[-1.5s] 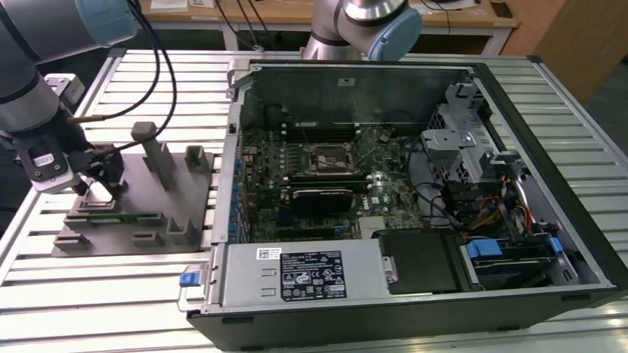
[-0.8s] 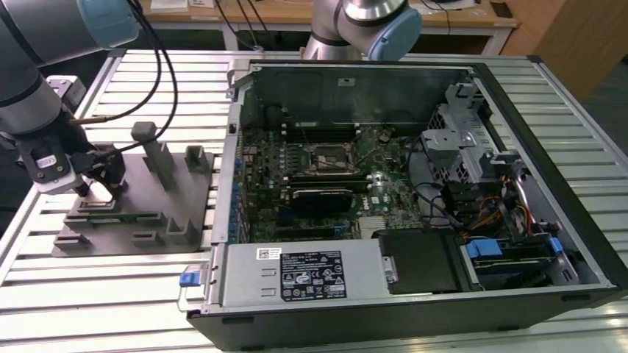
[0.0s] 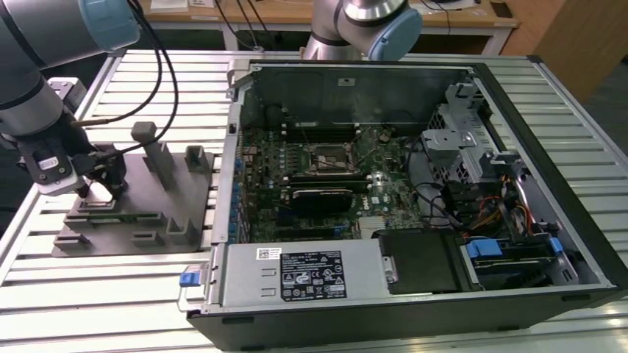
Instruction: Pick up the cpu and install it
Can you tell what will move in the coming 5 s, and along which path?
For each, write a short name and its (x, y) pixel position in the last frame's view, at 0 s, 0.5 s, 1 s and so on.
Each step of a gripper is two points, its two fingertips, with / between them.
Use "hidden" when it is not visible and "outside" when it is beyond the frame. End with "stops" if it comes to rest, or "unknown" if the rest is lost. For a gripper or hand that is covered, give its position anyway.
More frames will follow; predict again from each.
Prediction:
silver square CPU: (99, 196) (99, 196) (99, 196) (98, 195) (97, 192) (95, 190) (93, 187) (90, 183) (87, 180) (84, 177) (81, 173)
gripper: (119, 193)/(90, 193) (119, 193)/(90, 193) (118, 193)/(91, 193) (118, 193)/(91, 193) (116, 191)/(89, 191) (114, 188)/(86, 187) (111, 184)/(84, 184) (109, 181)/(81, 181) (107, 179)/(79, 179) (105, 176)/(76, 176) (102, 172)/(73, 172)

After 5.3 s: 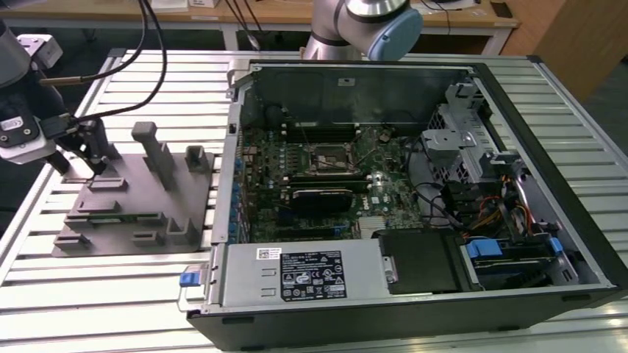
silver square CPU: (78, 171) (75, 166) (72, 162) (69, 159) (66, 155) (62, 151) (59, 147) (55, 143) (51, 138) (47, 133) (43, 128)
gripper: (101, 170)/(71, 170) (98, 166)/(68, 166) (95, 162)/(65, 162) (92, 158)/(62, 158) (89, 154)/(58, 154) (86, 150)/(55, 150) (83, 146)/(51, 146) (80, 142)/(48, 141) (77, 138)/(44, 138) (73, 132)/(39, 132) (70, 128)/(36, 128)

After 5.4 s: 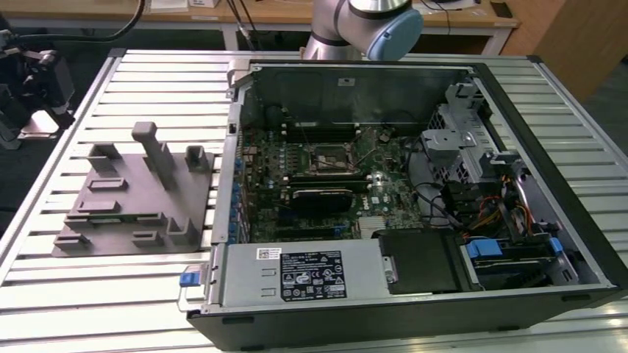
silver square CPU: (39, 125) (35, 120) (30, 115) (26, 109) (22, 103) (18, 98) (17, 95) (19, 95) (23, 95) (28, 95) (34, 95)
gripper: (67, 124)/(33, 124) (63, 119)/(29, 119) (60, 114)/(24, 114) (56, 109)/(20, 108) (51, 102)/(14, 102) (47, 96)/(9, 96) (46, 95)/(8, 95) (48, 95)/(10, 94) (53, 95)/(16, 94) (59, 95)/(22, 94) (65, 95)/(28, 94)

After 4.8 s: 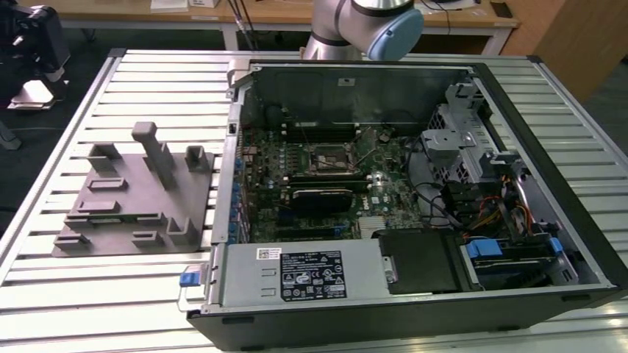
silver square CPU: (31, 95) (39, 95) (46, 95) (53, 95) (61, 94) (70, 94) (80, 94) (91, 94) (103, 94) (115, 94) (127, 94)
gripper: (63, 95)/(25, 94) (69, 95)/(32, 94) (76, 95)/(39, 94) (83, 95)/(46, 94) (90, 95)/(53, 94) (98, 95)/(61, 94) (108, 95)/(70, 94) (118, 95)/(81, 94) (129, 95)/(92, 94) (140, 95)/(103, 94) (152, 95)/(115, 94)

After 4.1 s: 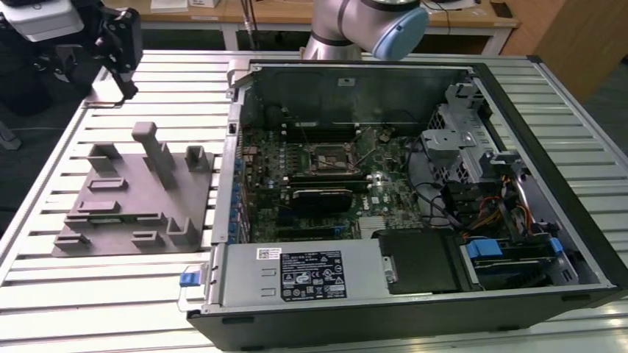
silver square CPU: (105, 94) (117, 94) (129, 94) (141, 93) (154, 93) (164, 93) (177, 93) (186, 93) (197, 93) (208, 93) (219, 93)
gripper: (131, 95)/(94, 94) (142, 95)/(105, 94) (154, 95)/(117, 94) (165, 95)/(129, 94) (176, 95)/(139, 94) (188, 94)/(152, 94) (199, 95)/(163, 94) (210, 94)/(174, 94) (221, 94)/(185, 94) (231, 94)/(195, 94) (241, 95)/(205, 94)

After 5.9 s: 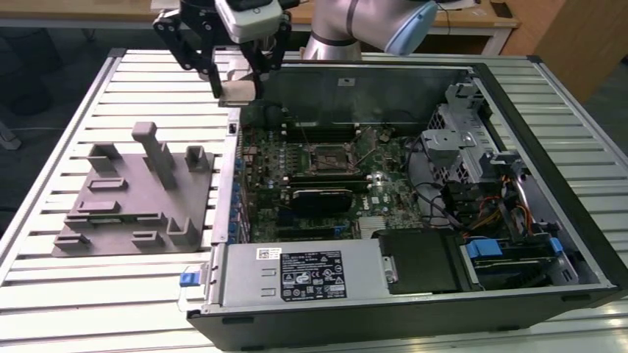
silver square CPU: (237, 92) (249, 92) (260, 92) (269, 92) (278, 93) (286, 96) (293, 101) (299, 107) (305, 112) (309, 116) (312, 120)
gripper: (259, 94)/(224, 94) (269, 94)/(234, 94) (280, 94)/(245, 94) (290, 95)/(255, 94) (299, 95)/(264, 95) (306, 98)/(271, 97) (311, 102)/(277, 102) (316, 108)/(283, 107) (321, 113)/(289, 113) (325, 118)/(293, 118) (330, 122)/(298, 122)

